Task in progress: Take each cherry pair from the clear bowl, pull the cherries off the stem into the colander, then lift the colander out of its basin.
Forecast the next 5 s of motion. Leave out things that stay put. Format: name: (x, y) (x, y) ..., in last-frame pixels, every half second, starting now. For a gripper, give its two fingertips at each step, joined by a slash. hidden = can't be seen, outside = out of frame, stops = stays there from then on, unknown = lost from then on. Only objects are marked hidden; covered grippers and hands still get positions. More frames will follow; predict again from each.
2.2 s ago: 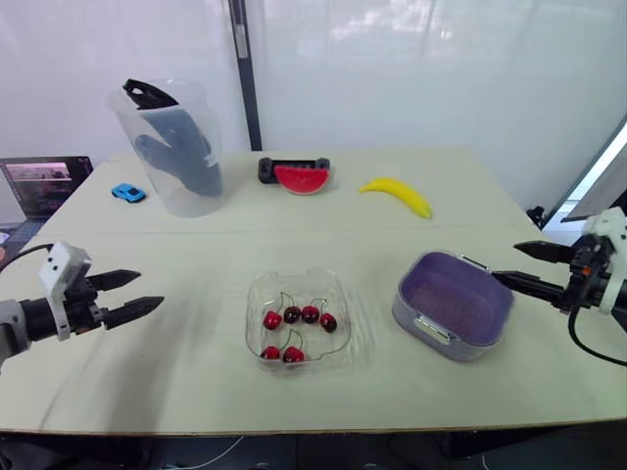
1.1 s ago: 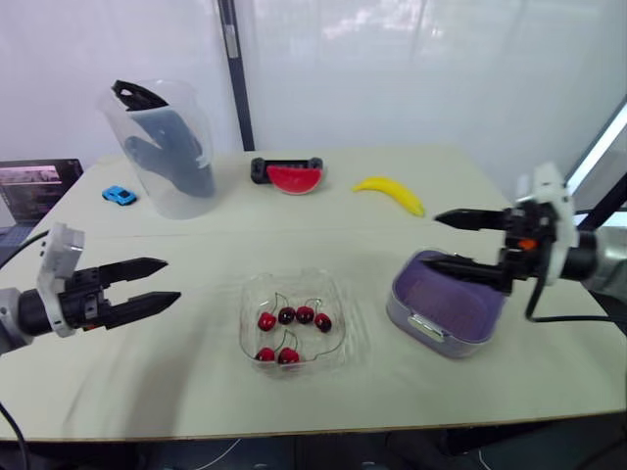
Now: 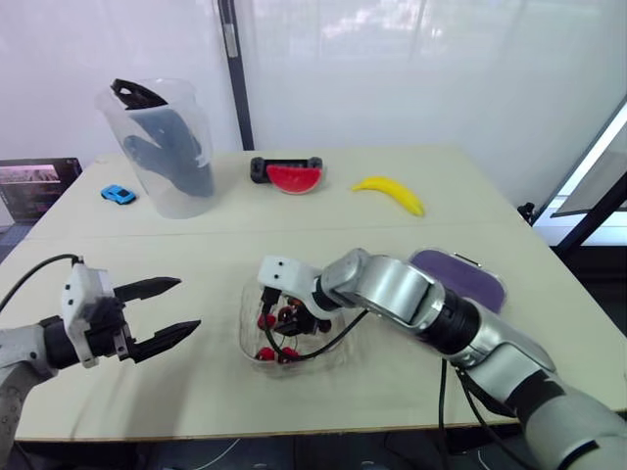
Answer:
red cherry: (266, 321) (267, 321) (265, 312) (257, 272) (262, 239) (255, 220) (250, 220) (250, 221) (249, 221) (250, 222) (266, 250)
dark red cherry: (286, 315) (286, 315) (286, 316) hidden (263, 202) (267, 203) (268, 205) (267, 206) (268, 208) (269, 211) (290, 245)
green forked cherry stem: (279, 301) hidden hidden (262, 247) (259, 207) (256, 191) (255, 192) (256, 192) (257, 192) (259, 193) (282, 223)
left gripper: (181, 280)/(202, 321) (184, 277)/(204, 317) (191, 266)/(211, 304) (201, 233)/(221, 255) (227, 190)/(246, 204) (234, 174)/(256, 187) (243, 172)/(260, 179) (255, 170)/(264, 172) (261, 169)/(265, 173) (265, 168)/(268, 173) (294, 201)/(297, 205)
right gripper: (279, 305)/(273, 330) (282, 308)/(277, 327) (283, 299)/(285, 317) (276, 251)/(277, 268) (262, 209)/(265, 226) (261, 194)/(264, 214) (263, 195)/(265, 217) (263, 196)/(265, 218) (278, 200)/(275, 228) (317, 208)/(298, 251) (302, 233)/(288, 262)

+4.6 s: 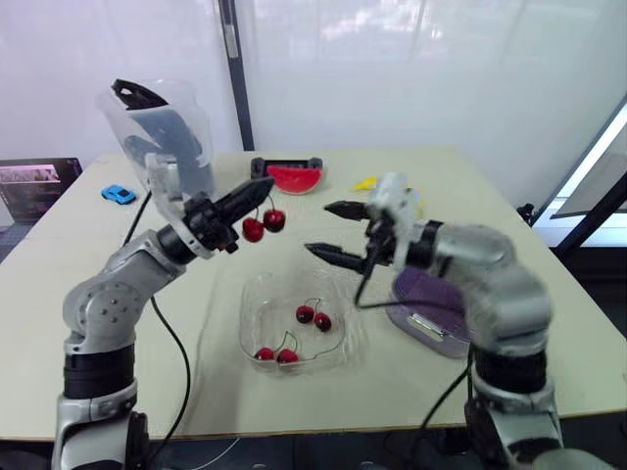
red cherry: (253, 230) (269, 255) (273, 256) (277, 258) (286, 260) (283, 253) (258, 259) (256, 257) (270, 250) (284, 242) (289, 244)
dark red cherry: (274, 220) (294, 251) (297, 253) (306, 252) (334, 291) (398, 253) (431, 288) (438, 301) (429, 299) (419, 297) (416, 296)
green forked cherry stem: (265, 201) (286, 228) (289, 228) (294, 230) (301, 238) (297, 228) (272, 237) (270, 235) (285, 227) (300, 219) (303, 219)
left gripper: (270, 177)/(274, 181) (300, 207)/(303, 211) (304, 207)/(307, 211) (308, 210)/(311, 213) (318, 212)/(321, 215) (312, 202)/(315, 206) (287, 213)/(290, 217) (286, 212)/(289, 216) (300, 203)/(303, 207) (315, 195)/(317, 199) (317, 195)/(320, 199)
right gripper: (323, 208)/(304, 245) (297, 239)/(284, 266) (286, 240)/(275, 260) (297, 241)/(288, 258) (326, 280)/(319, 304) (390, 243)/(381, 262) (433, 262)/(422, 295) (414, 261)/(402, 296) (353, 246)/(340, 275) (293, 232)/(278, 255) (282, 234)/(269, 251)

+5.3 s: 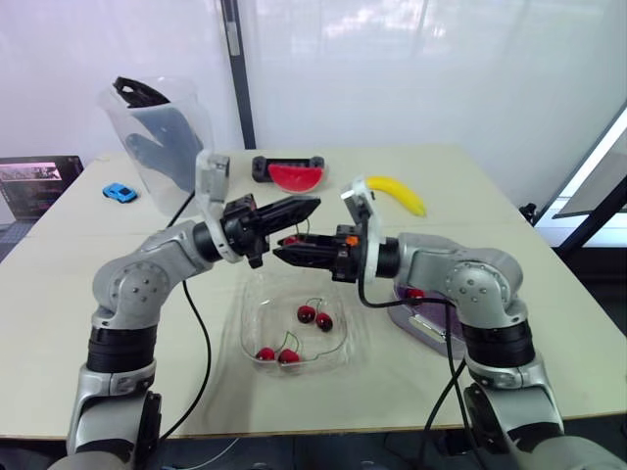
red cherry: (291, 246) (310, 302) (407, 273) (459, 293) (461, 296) (467, 296) (465, 296) (461, 297) (457, 298) (456, 298) hidden
green forked cherry stem: (304, 219) (303, 228) (289, 235) (272, 243) (221, 271) (153, 324) (141, 340) (135, 344) stops
left gripper: (317, 197)/(320, 201) (322, 200)/(325, 204) (307, 208)/(311, 212) (289, 218)/(293, 222) (237, 246)/(240, 250) (167, 297)/(170, 300) (167, 301)/(172, 311) (194, 276)/(204, 301) (218, 262)/(232, 298) (232, 264)/(247, 302) (235, 265)/(250, 303)
right gripper: (282, 238)/(272, 252) (302, 294)/(293, 312) (400, 264)/(390, 280) (439, 249)/(430, 274) (387, 211)/(384, 250) (341, 226)/(344, 268) (341, 233)/(341, 275) (348, 253)/(346, 298) (336, 272)/(331, 318) (308, 289)/(301, 331) (304, 303)/(299, 335)

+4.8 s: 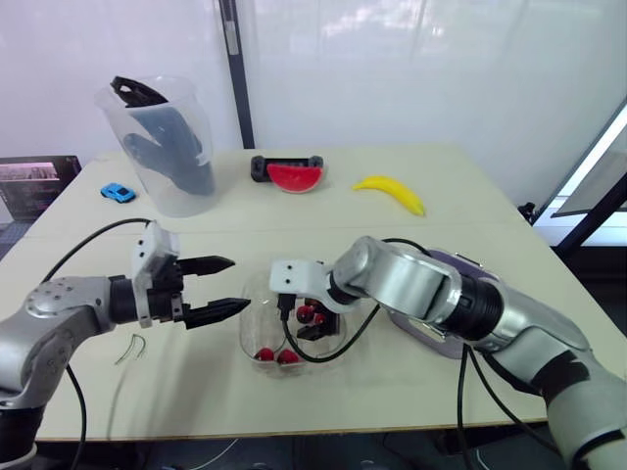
red cherry: (305, 314) (305, 316) (300, 319) (279, 320) (266, 321) (266, 321) (266, 321) (266, 321) (268, 308) (282, 243) (284, 229)
dark red cherry: (322, 322) (323, 322) (319, 321) (298, 318) (286, 316) (286, 316) (286, 316) (286, 316) (288, 297) (305, 232) (308, 219)
green forked cherry stem: (313, 305) hidden hidden hidden hidden hidden hidden hidden (266, 286) (278, 222) (280, 209)
left gripper: (235, 262)/(251, 301) (234, 268)/(250, 307) (233, 273)/(249, 311) (233, 273)/(248, 312) (232, 274)/(247, 313) (232, 276)/(247, 314) (231, 277)/(247, 315) (233, 277)/(248, 313) (234, 265)/(250, 299) (223, 199)/(239, 217) (238, 188)/(250, 199)
right gripper: (302, 302)/(296, 335) (306, 306)/(304, 335) (305, 308)/(305, 335) (282, 303)/(278, 334) (271, 301)/(264, 333) (277, 304)/(270, 330) (283, 306)/(277, 327) (284, 307)/(278, 325) (286, 288)/(283, 304) (302, 223)/(302, 241) (304, 209)/(305, 228)

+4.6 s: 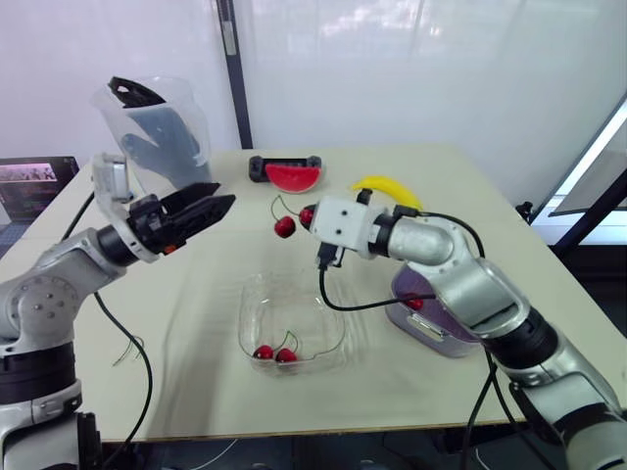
red cherry: (285, 227) (283, 229) (282, 231) (280, 233) (279, 229) (299, 256) (313, 276) (312, 277) (312, 277) (312, 274) (313, 270)
dark red cherry: (309, 217) (307, 219) (306, 221) (305, 222) (300, 214) (323, 240) (339, 261) (339, 263) (340, 266) (382, 269) (412, 279)
green forked cherry stem: (281, 206) (279, 210) (277, 215) (275, 219) (272, 216) (292, 243) (305, 262) (305, 262) (305, 262) (307, 259) (309, 255)
left gripper: (220, 183)/(236, 197) (243, 190)/(254, 200) (265, 196)/(272, 203) (287, 203)/(290, 206) (282, 200)/(285, 203) (303, 226)/(306, 229) (318, 245)/(321, 248) (318, 246)/(320, 250) (318, 246)/(321, 250) (317, 243)/(319, 247) (318, 239)/(320, 243)
right gripper: (306, 208)/(307, 227) (303, 209)/(305, 229) (301, 210)/(303, 230) (299, 211)/(302, 232) (321, 213)/(312, 252) (329, 221)/(319, 265) (328, 236)/(322, 271) (327, 253)/(322, 277) (330, 255)/(324, 279) (375, 259)/(368, 279) (367, 255)/(359, 281)

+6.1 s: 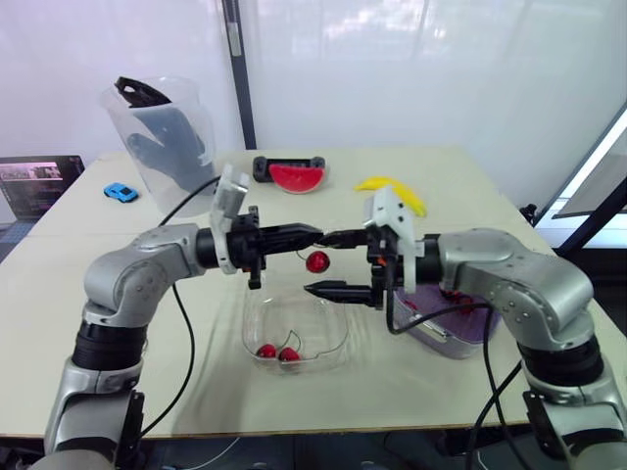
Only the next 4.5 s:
red cherry: (451, 292) hidden hidden hidden (460, 297) (466, 300) (476, 305) (479, 308) (473, 307) (472, 308)
dark red cherry: (410, 307) (414, 311) (417, 311) (421, 308) (424, 310) (425, 309) (424, 308) stops
red cherry: (317, 262) (317, 263) (318, 264) (333, 275) (390, 262) (424, 260) (427, 280) hidden hidden hidden
dark red cherry: (464, 305) (461, 309) (461, 309) (458, 309) (462, 311) (461, 310) (458, 309) (457, 307) (452, 304) (449, 303)
green forked cherry stem: (312, 247) (315, 248) (315, 248) (323, 256) (316, 249) (296, 248) (266, 249) (205, 292) (149, 344) (158, 339)
left gripper: (321, 231)/(323, 235) (322, 231)/(325, 235) (322, 231)/(325, 235) (326, 238)/(329, 242) (320, 231)/(323, 235) (299, 230)/(302, 234) (270, 233)/(272, 237) (207, 278)/(210, 281) (153, 331)/(156, 334) (131, 301)/(156, 316)
right gripper: (315, 241)/(304, 287) (306, 257)/(295, 286) (307, 258)/(299, 277) (324, 268)/(315, 288) (382, 257)/(372, 275) (401, 232)/(394, 261) (379, 214)/(378, 261) (338, 236)/(342, 288) (310, 260)/(315, 313) (313, 254)/(316, 305)

